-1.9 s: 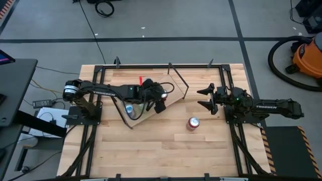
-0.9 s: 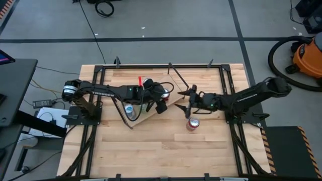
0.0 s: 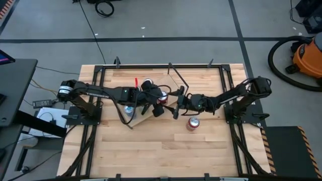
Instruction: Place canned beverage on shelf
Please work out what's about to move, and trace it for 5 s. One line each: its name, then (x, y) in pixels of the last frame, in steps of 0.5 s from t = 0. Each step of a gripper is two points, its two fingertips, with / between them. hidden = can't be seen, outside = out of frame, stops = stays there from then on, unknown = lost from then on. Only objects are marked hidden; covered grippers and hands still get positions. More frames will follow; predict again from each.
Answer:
red soda can: (163, 98) (163, 101) (162, 101) (161, 100) (161, 98) (157, 97) stops
robot's left gripper: (161, 91)/(166, 101) (161, 94)/(165, 104) (160, 95)/(164, 105) (159, 94)/(164, 107) (147, 91)/(153, 104) (144, 97)/(149, 111) (144, 98)/(149, 112) (144, 97)/(149, 111) (144, 97)/(149, 111) (144, 97)/(149, 111) (145, 95)/(150, 109)
robot's right gripper: (162, 105)/(165, 94) (157, 108)/(158, 97) (157, 109)/(158, 98) (157, 107)/(158, 97) (157, 106)/(158, 95) (151, 103)/(153, 93) (150, 100)/(153, 90) (151, 101)/(153, 90) (152, 99)/(155, 87) (160, 105)/(161, 92) (178, 126)/(176, 111)

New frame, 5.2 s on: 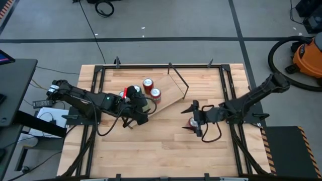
red soda can: (193, 124) (193, 124) (193, 124) (193, 124) (192, 124) (192, 123) (191, 122) (181, 113) (174, 104) (171, 96) (169, 93)
robot's left gripper: (145, 95)/(150, 108) (144, 95)/(150, 108) (145, 95)/(150, 109) (145, 95)/(150, 109) (144, 95)/(150, 108) (144, 96)/(150, 110) (143, 98)/(148, 111) (143, 97)/(147, 110) (140, 98)/(143, 112) (138, 94)/(140, 109) (134, 91)/(137, 106)
robot's right gripper: (182, 128)/(181, 113) (188, 128)/(189, 113) (190, 129)/(191, 115) (189, 130)/(190, 117) (191, 133)/(191, 120) (193, 131)/(192, 121) (193, 126)/(187, 117) (184, 119)/(178, 109) (177, 110)/(171, 101) (174, 103)/(168, 93) (172, 99)/(166, 90)

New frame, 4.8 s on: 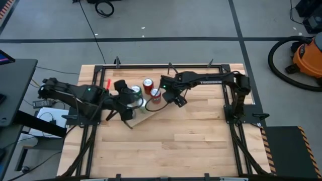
robot's left gripper: (135, 91)/(138, 106) (134, 91)/(137, 106) (134, 91)/(137, 106) (134, 91)/(137, 106) (134, 91)/(137, 106) (134, 91)/(137, 106) (134, 91)/(137, 106) (133, 91)/(137, 106) (133, 91)/(136, 106) (135, 91)/(139, 106) (137, 99)/(140, 114)
robot's right gripper: (173, 101)/(167, 93) (172, 97)/(166, 89) (173, 97)/(168, 88) (172, 96)/(167, 86) (174, 93)/(168, 82) (174, 94)/(167, 84) (172, 96)/(165, 86) (173, 95)/(165, 85) (173, 92)/(166, 81) (174, 88)/(171, 73) (179, 92)/(181, 77)

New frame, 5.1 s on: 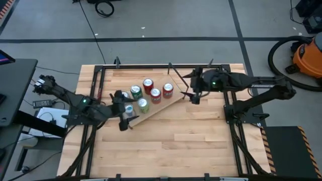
robot's left gripper: (137, 100)/(140, 115) (135, 116)/(133, 132) (123, 113)/(118, 129) (119, 121)/(113, 136) (118, 132)/(110, 147) (110, 130)/(104, 146) (123, 119)/(119, 134) (123, 108)/(121, 120) (121, 109)/(118, 120) (121, 119)/(116, 130) (118, 130)/(110, 139)
robot's right gripper: (181, 92)/(182, 78) (190, 95)/(192, 82) (203, 94)/(205, 83) (207, 93)/(208, 84) (203, 96)/(204, 87) stops

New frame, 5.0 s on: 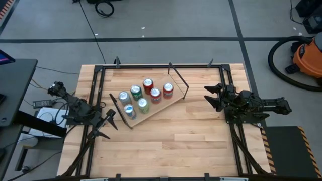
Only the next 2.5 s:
robot's left gripper: (118, 130)/(110, 139) (121, 123)/(115, 133) stops

